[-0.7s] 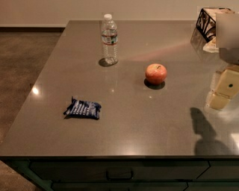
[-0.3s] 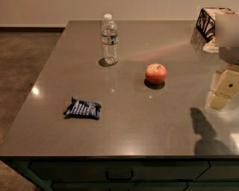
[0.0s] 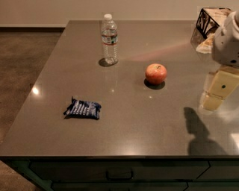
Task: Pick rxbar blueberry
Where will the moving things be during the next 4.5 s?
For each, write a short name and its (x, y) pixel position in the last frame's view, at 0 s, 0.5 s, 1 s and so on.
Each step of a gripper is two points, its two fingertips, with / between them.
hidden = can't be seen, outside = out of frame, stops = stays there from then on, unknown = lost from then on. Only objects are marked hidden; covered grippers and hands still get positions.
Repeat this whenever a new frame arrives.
blue snack bar: (83, 109) (83, 109) (83, 109) (83, 109) (83, 109) (83, 109) (83, 109) (84, 106) (85, 98) (86, 85)
robot gripper: (205, 112)/(198, 50) (174, 122)/(166, 58) (146, 129)/(141, 65) (121, 134)/(120, 72) (95, 139)/(100, 79) (87, 134)/(92, 81) (85, 124)/(88, 92) (85, 115)/(86, 100) (86, 107)/(88, 93) (88, 94)/(91, 80)

